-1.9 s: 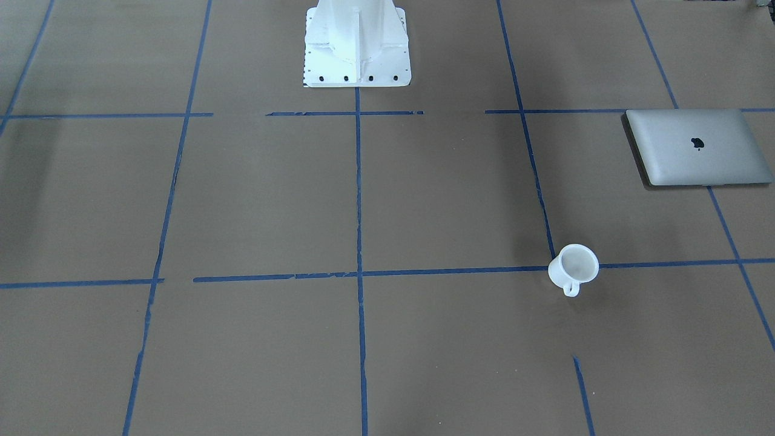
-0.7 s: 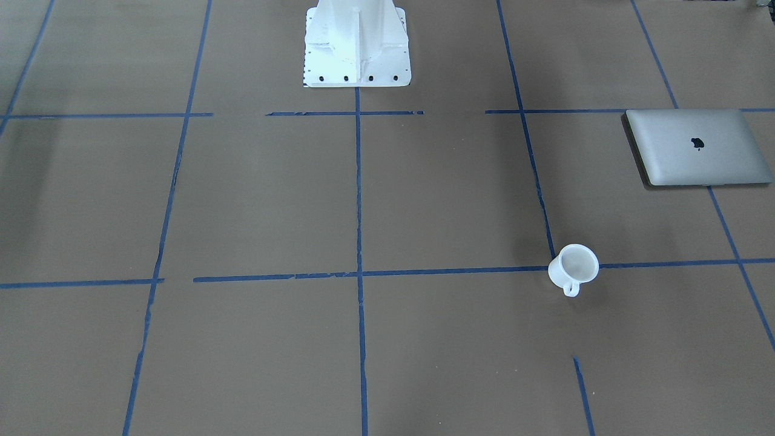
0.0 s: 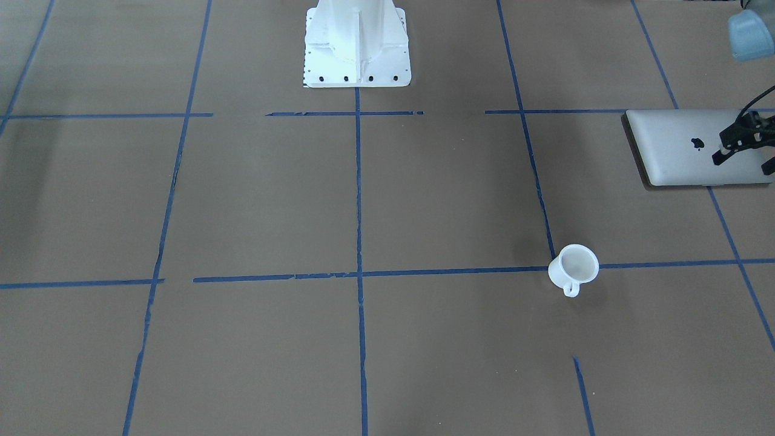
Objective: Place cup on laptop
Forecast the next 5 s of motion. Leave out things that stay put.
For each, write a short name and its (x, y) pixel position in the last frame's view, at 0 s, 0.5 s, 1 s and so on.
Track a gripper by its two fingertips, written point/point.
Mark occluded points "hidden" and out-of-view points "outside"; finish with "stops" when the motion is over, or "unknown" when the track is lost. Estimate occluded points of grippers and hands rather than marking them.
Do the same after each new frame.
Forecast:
white cup: (573, 268) (573, 268) (573, 268) (577, 263) (595, 242) (613, 220) (635, 197) (662, 170) (688, 144) (705, 128) (705, 129)
robot's left gripper: (757, 174)/(713, 164) (685, 255)/(639, 244) (617, 283)/(573, 278) (595, 291)/(553, 289) (571, 293)/(558, 292) (594, 281)/(586, 280) (654, 199)/(647, 198) (701, 150)/(694, 150) (708, 148)/(702, 148) (708, 151)/(701, 151) (717, 151)/(693, 150)

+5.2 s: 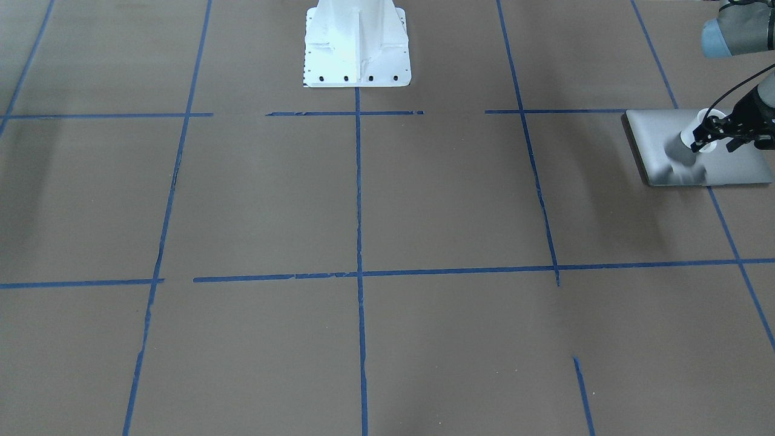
robot's left gripper: (727, 149)/(693, 148) outside/(743, 130) outside stops

